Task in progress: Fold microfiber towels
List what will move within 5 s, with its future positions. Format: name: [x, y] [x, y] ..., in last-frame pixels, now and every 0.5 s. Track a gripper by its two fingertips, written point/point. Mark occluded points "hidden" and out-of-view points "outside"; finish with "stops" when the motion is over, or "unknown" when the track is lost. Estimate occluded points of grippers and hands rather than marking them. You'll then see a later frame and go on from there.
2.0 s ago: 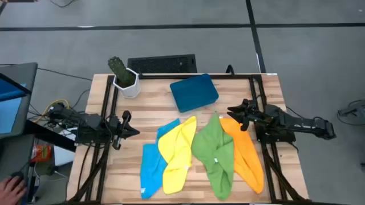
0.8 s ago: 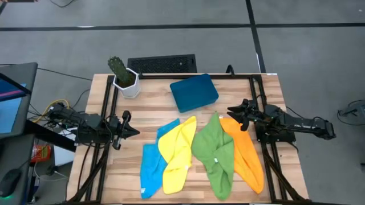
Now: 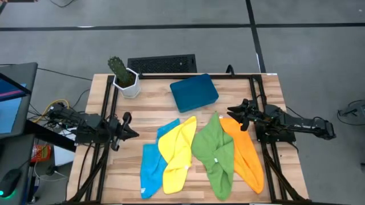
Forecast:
robot's left gripper: [140, 134]/[140, 134] [138, 111]/[138, 111] [135, 104]/[135, 104] [135, 105]/[135, 105] [137, 104]/[135, 106] [144, 135]/[146, 138] [139, 140]/[141, 145] [144, 140]/[146, 146] [144, 144]/[145, 147] [146, 145]/[146, 145] [144, 138]/[144, 138]
robot's right gripper: [227, 112]/[227, 108] [229, 106]/[228, 104] [229, 104]/[229, 103] [233, 98]/[232, 97] [214, 98]/[215, 93] [192, 111]/[193, 103] [186, 121]/[187, 114] [185, 120]/[186, 113] [185, 120]/[186, 113] [171, 121]/[172, 114] [169, 121]/[169, 115]

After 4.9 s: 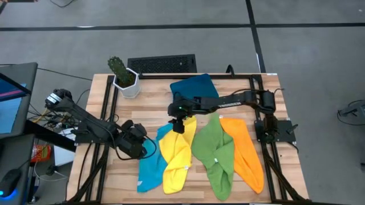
blue microfiber towel: [153, 158] [148, 151] [143, 142] [144, 141] [144, 141] [144, 141] [144, 141] [154, 131] [176, 126] [179, 158] [174, 168]
robot's left gripper: [145, 139]/[145, 139] [135, 135]/[135, 135] [129, 134]/[129, 134] [129, 134]/[129, 134] [129, 134]/[129, 134] [129, 134]/[129, 134] [129, 133]/[129, 133] [134, 124]/[134, 124] [155, 137]/[155, 137] [145, 164]/[145, 164] [130, 165]/[130, 165]
robot's right gripper: [169, 122]/[170, 115] [169, 122]/[169, 115] [168, 126]/[167, 118] [174, 128]/[172, 121] [176, 124]/[174, 118] [176, 128]/[175, 121] [175, 123]/[175, 122] [184, 108]/[184, 108] [211, 107]/[211, 107] [224, 146]/[224, 146] [208, 149]/[208, 149]

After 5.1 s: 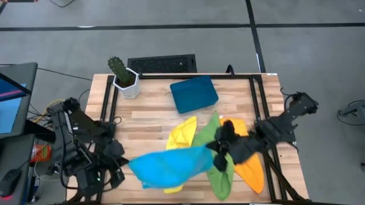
blue microfiber towel: [171, 167] [168, 159] [172, 167] [174, 163] [173, 151] [172, 150] [173, 154] [174, 156] stops
robot's left gripper: [129, 159]/[129, 159] [128, 160]/[128, 160] [127, 169]/[127, 169] [130, 150]/[130, 150] [130, 133]/[130, 133] [128, 131]/[128, 131] [133, 142]/[133, 142] [133, 151]/[133, 151] [134, 155]/[134, 155] [135, 156]/[135, 156] [137, 161]/[137, 161]
robot's right gripper: [204, 142]/[204, 142] [204, 140]/[204, 139] [214, 159]/[214, 159] [211, 135]/[211, 135] [209, 118]/[209, 118] [207, 120]/[207, 120] [210, 135]/[210, 135] [209, 150]/[209, 150] [209, 158]/[209, 157] [207, 161]/[208, 160] [208, 163]/[209, 160]

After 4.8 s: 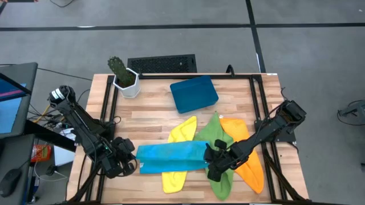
blue microfiber towel: [174, 157] [174, 157] [175, 157] [175, 157] [175, 157] [175, 157] [175, 157] [175, 156] [175, 154] [175, 149] [175, 146]
yellow microfiber towel: [179, 154] [179, 154] [179, 154] [179, 154] [179, 154] [179, 154] [179, 154] [179, 154] [181, 149] [191, 139] [205, 130]
robot's left gripper: [135, 158]/[135, 158] [136, 162]/[136, 164] [140, 146]/[142, 150] [141, 142]/[143, 146] [141, 144]/[142, 147] [138, 141]/[141, 145] [139, 144]/[141, 148] [147, 144]/[147, 145] [144, 150]/[144, 150] stops
robot's right gripper: [208, 162]/[208, 161] [209, 165]/[209, 162] [207, 152]/[207, 147] [205, 145]/[206, 139] [192, 134]/[193, 127] [191, 126]/[193, 120] [192, 131]/[193, 125] [193, 127]/[193, 126] [196, 125]/[196, 125] [220, 114]/[220, 114] [242, 108]/[243, 107]

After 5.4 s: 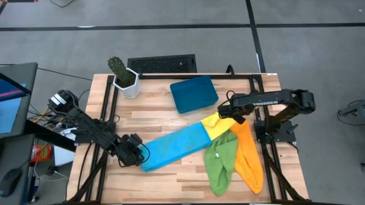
blue microfiber towel: [174, 146] [173, 146] [172, 146] [172, 146] [170, 145] [169, 145] [170, 145] [169, 145] [164, 144] [156, 144] [158, 144]
yellow microfiber towel: [216, 125] [219, 124] [222, 122] [226, 120] stops
robot's left gripper: [138, 152]/[138, 152] [137, 149]/[137, 149] [142, 150]/[142, 150] [138, 153]/[138, 153] [137, 152]/[137, 152] [138, 151]/[138, 151] [138, 150]/[138, 150] [147, 158]/[147, 158] [130, 160]/[130, 160] [128, 152]/[128, 152] [135, 152]/[135, 152]
robot's right gripper: [251, 105]/[252, 104] [224, 107]/[230, 101] [208, 124]/[209, 121] [224, 118]/[224, 118] [213, 112]/[215, 110] [194, 126]/[195, 123] [197, 123]/[198, 121] [198, 118]/[199, 116] [197, 125]/[198, 122] [187, 131]/[187, 124] [189, 132]/[189, 128]

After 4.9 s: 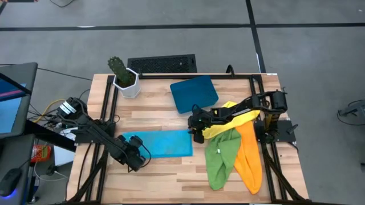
robot's left gripper: [134, 151]/[134, 151] [128, 154]/[128, 154] [153, 137]/[153, 137] [169, 132]/[169, 132] [175, 134]/[175, 134] [174, 135]/[174, 135] [169, 133]/[169, 133] [170, 131]/[170, 131] [172, 128]/[172, 128] [160, 135]/[160, 135] [159, 137]/[159, 137]
robot's right gripper: [189, 133]/[189, 128] [190, 130]/[190, 130] [192, 131]/[192, 131] [193, 135]/[193, 135] [194, 136]/[194, 136] [194, 136]/[194, 136] [194, 136]/[194, 136] [192, 136]/[192, 136] [189, 136]/[189, 135] [181, 132]/[181, 132] [178, 127]/[178, 127]

